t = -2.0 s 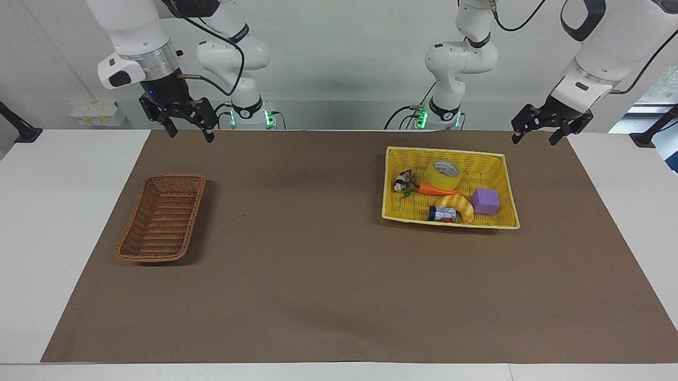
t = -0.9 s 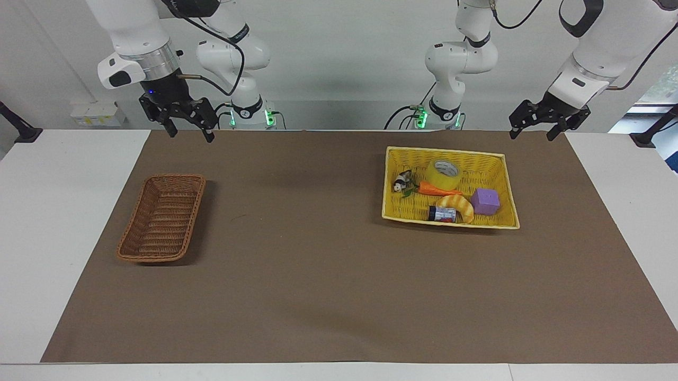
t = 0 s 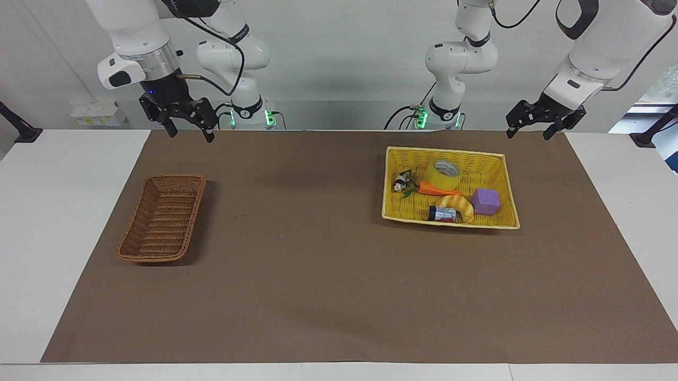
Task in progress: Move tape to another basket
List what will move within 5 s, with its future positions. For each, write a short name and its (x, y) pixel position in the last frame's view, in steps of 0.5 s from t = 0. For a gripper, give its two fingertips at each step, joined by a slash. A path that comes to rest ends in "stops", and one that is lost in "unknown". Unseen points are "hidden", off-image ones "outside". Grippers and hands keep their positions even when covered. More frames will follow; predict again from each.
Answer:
yellow tape roll: (444, 175) (444, 175) (444, 175) (444, 175) (443, 175) (437, 172) (434, 166) (415, 148) (362, 122) (346, 101) (343, 86)
robot's left gripper: (511, 136)/(545, 137) (503, 140)/(536, 142) (476, 154)/(506, 156) (452, 159)/(478, 161) (439, 172)/(460, 175) (443, 178)/(449, 179) (444, 171)/(449, 171) (420, 152)/(426, 152) (370, 128)/(376, 129) (348, 110)/(354, 112) (348, 98)/(354, 102)

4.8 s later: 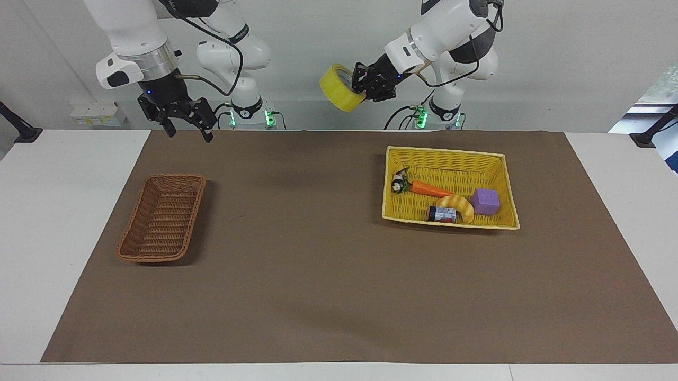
yellow tape roll: (343, 87) (342, 86) (339, 88) (328, 97) (318, 100) (310, 99) (305, 98) stops
robot's left gripper: (348, 99)/(354, 103) (348, 98)/(354, 101) (346, 99)/(351, 103) (335, 109)/(341, 113) (319, 115)/(324, 119) (315, 112)/(320, 116) (305, 106)/(311, 110) (308, 106)/(313, 109) stops
robot's right gripper: (175, 134)/(209, 139) (173, 137)/(211, 135) (210, 133)/(244, 122) (260, 111)/(284, 102) (275, 106)/(298, 103) (278, 109)/(304, 105) (277, 110)/(304, 104) (282, 103)/(304, 100) (282, 107)/(308, 103) stops

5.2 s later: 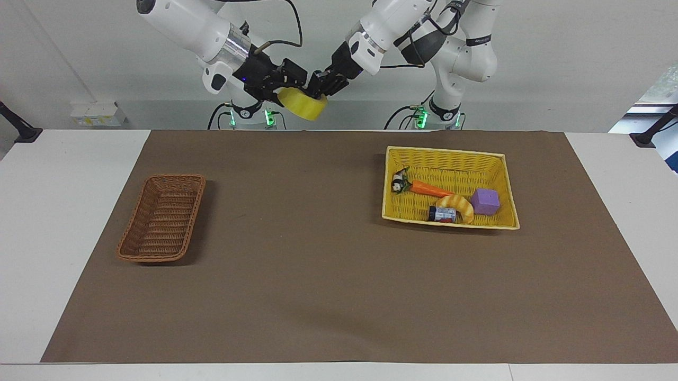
yellow tape roll: (302, 102) (305, 108) (304, 112) (301, 105) (266, 122) (209, 158) (172, 181) (169, 190) (170, 200) (165, 199) (162, 200)
robot's left gripper: (306, 102)/(310, 103) (311, 109)/(316, 108) (308, 110)/(313, 109) (307, 93)/(322, 91) (355, 105)/(376, 101) (416, 124)/(445, 124) (470, 135)/(503, 136) (509, 131)/(543, 133) (512, 126)/(547, 127) stops
robot's right gripper: (286, 103)/(311, 93) (282, 108)/(305, 97) (284, 108)/(301, 101) (285, 111)/(294, 107) (256, 125)/(265, 122) (191, 166)/(200, 165) (154, 188)/(163, 187) (151, 196)/(160, 195) (153, 208)/(162, 206) (145, 205)/(154, 204) (145, 204)/(155, 202)

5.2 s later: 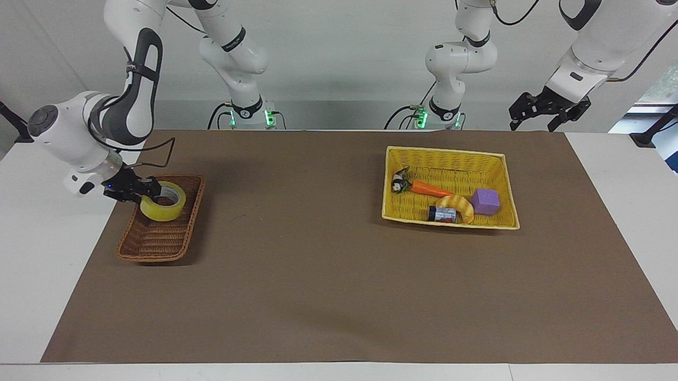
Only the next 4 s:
yellow tape roll: (162, 201) (162, 212) (160, 214) (172, 210) (178, 190) stops
robot's right gripper: (144, 204)/(156, 202) (141, 208)/(162, 205) (140, 213)/(170, 208) (184, 209)/(215, 209) (197, 174)/(231, 179) (163, 121)/(199, 126) (154, 118)/(192, 121) (147, 118)/(186, 121) (145, 120)/(184, 122)

